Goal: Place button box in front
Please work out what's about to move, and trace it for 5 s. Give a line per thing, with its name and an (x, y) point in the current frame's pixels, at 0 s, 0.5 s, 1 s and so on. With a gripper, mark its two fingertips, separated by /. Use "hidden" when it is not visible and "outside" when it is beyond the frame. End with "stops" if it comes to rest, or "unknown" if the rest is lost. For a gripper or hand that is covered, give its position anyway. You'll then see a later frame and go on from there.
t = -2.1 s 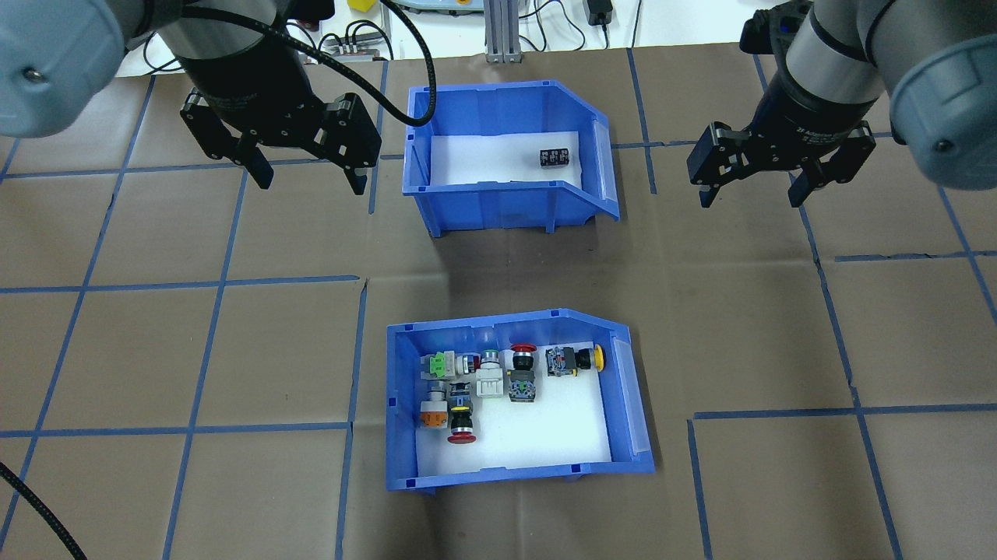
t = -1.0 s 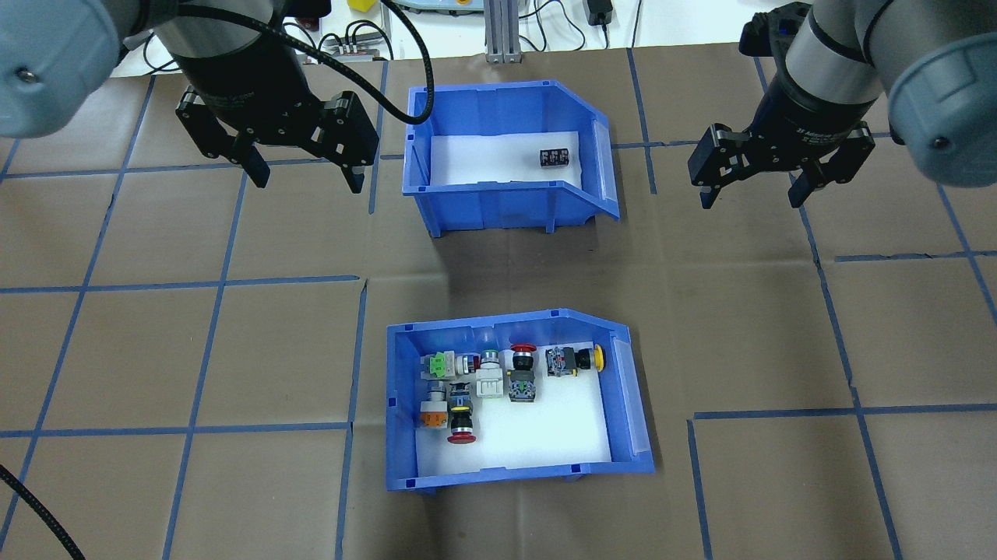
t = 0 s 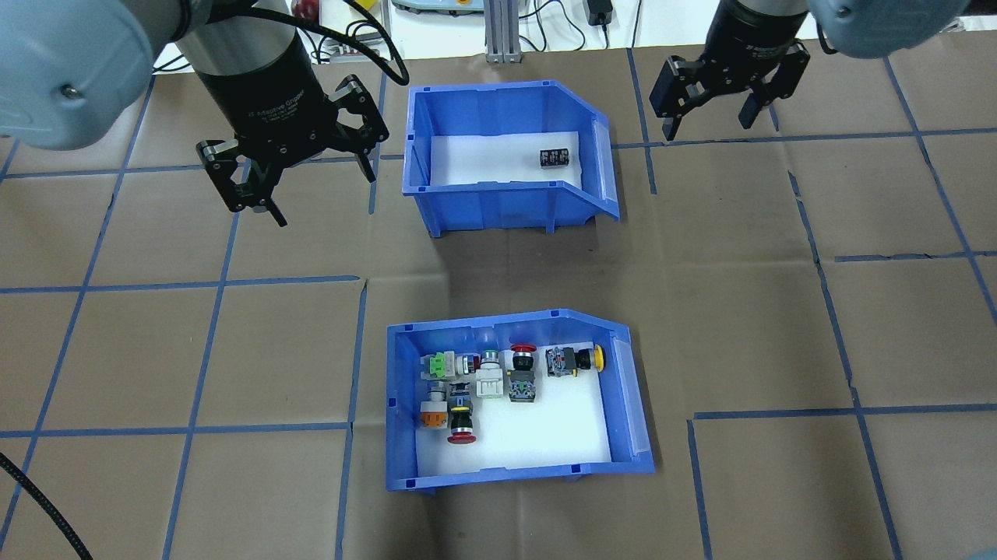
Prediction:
blue bin with push buttons: (516, 400) (516, 400) (516, 400) (516, 400) (516, 400) (516, 400) (516, 400) (516, 400) (500, 371) (471, 320) (450, 258)
blue bin with black blocks: (508, 159) (508, 159) (508, 159) (508, 159) (508, 159) (508, 159) (508, 159) (512, 131) (562, 117) (651, 101) (723, 103)
robot's left gripper: (283, 214)/(365, 177) (336, 267)/(399, 210) (417, 362)/(452, 294) (468, 442)/(475, 369) (469, 506)/(470, 430) (474, 518)/(475, 441) (499, 497)/(497, 453) (498, 479)/(498, 479) (490, 463)/(490, 463) (437, 383)/(437, 383) (425, 277)/(425, 277)
robot's right gripper: (674, 137)/(747, 128) (603, 146)/(658, 116) (544, 171)/(568, 121) (507, 192)/(513, 137) (489, 217)/(491, 165) (485, 221)/(485, 199) (493, 204)/(493, 201) (496, 166)/(496, 163) (545, 130)/(545, 127) (658, 119)/(657, 116) (749, 142)/(748, 139)

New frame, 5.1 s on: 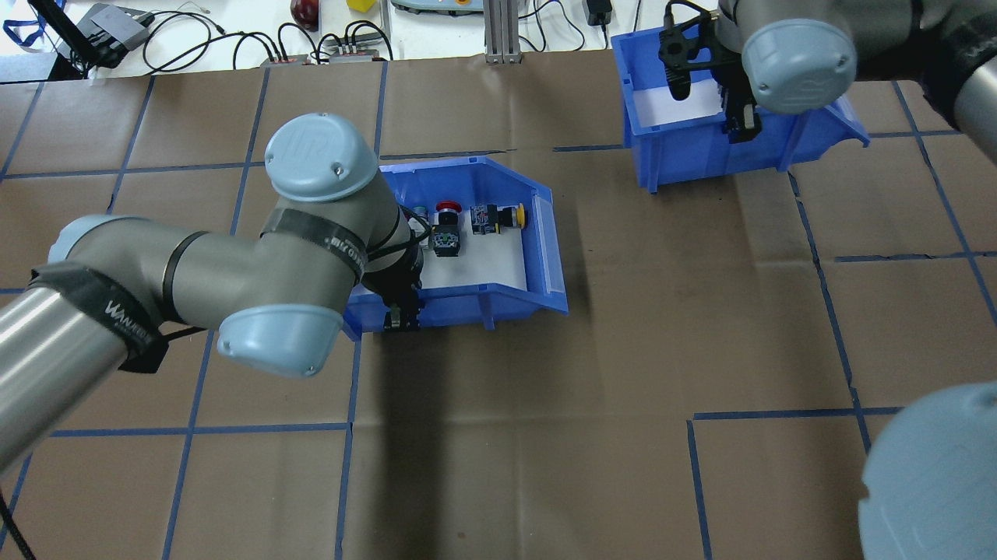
blue bin with push buttons: (447, 244) (485, 173) (503, 162) (511, 159) (512, 157) (507, 159) (500, 163) stops
blue bin with black blocks: (735, 106) (783, 146) (798, 178) (803, 201) (800, 218) (794, 249) (783, 259) (740, 275) (676, 303) (613, 334) (578, 346)
robot's left gripper: (432, 257)/(432, 257) (473, 211)/(473, 211) (489, 207)/(489, 206) (492, 206)/(492, 205) (492, 205)/(492, 198) (490, 219)/(490, 176) (489, 222)/(489, 171) (418, 202)/(445, 148) (254, 193)/(325, 150) (151, 192)/(243, 181) (122, 216)/(214, 226)
robot's right gripper: (761, 150)/(761, 147) (798, 202)/(797, 198) (815, 233)/(814, 230) (812, 254)/(811, 250) (809, 272)/(808, 268) (801, 304)/(800, 300) (794, 315)/(793, 310) (742, 328)/(741, 323) (664, 363)/(664, 357) (601, 398)/(601, 393) (568, 415)/(567, 405)

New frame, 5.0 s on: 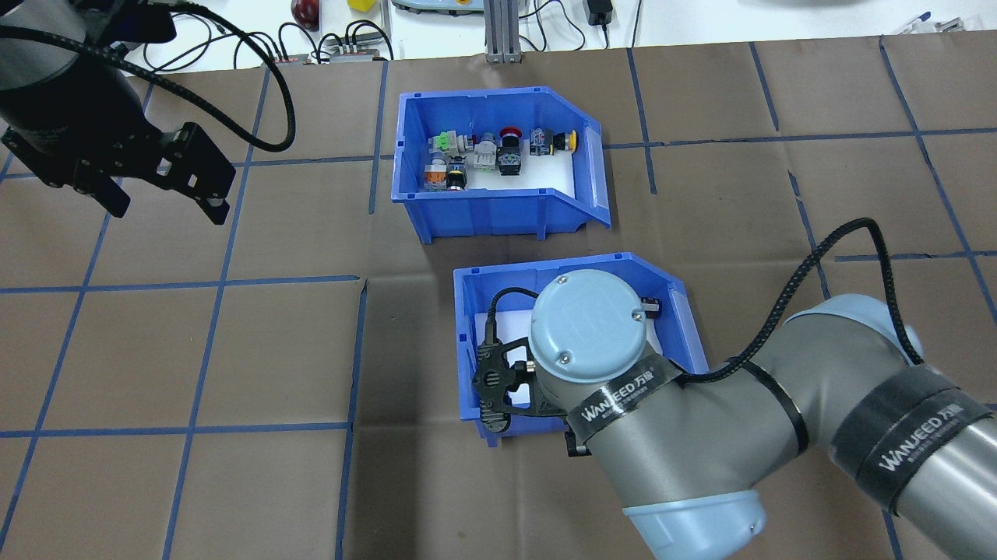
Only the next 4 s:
robot's left gripper: (123, 215)/(216, 225) (103, 238)/(202, 245) (103, 233)/(201, 243) (116, 219)/(209, 231) (139, 224)/(229, 235) (168, 225)/(255, 235) (175, 235)/(260, 245) stops
robot's right gripper: (568, 413)/(567, 405) (575, 449)/(571, 393) (572, 453)/(568, 380) (572, 406)/(574, 331) (641, 323)/(680, 260) (709, 271)/(778, 235) (705, 237)/(789, 229) (706, 230)/(793, 231) (711, 227)/(799, 228)

